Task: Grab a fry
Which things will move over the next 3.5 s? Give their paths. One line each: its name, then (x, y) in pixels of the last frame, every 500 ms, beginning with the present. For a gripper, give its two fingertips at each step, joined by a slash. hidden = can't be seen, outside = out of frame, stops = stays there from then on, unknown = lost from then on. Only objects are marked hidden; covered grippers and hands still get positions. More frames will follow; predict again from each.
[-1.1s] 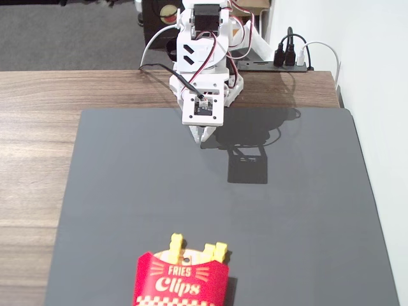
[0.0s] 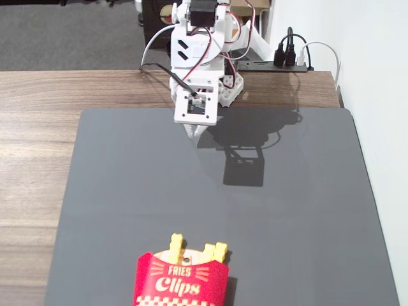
yellow fry clip: (173, 266) (173, 266) (173, 266) (173, 266) (173, 266) (173, 262) (176, 229) (179, 181)
gripper: (193, 136)/(193, 136) (168, 147)/(170, 147) (153, 181)/(176, 185) (154, 230)/(177, 234) (161, 250)/(182, 253) (165, 249)/(170, 250) (171, 211)/(176, 212) (177, 158)/(182, 158)

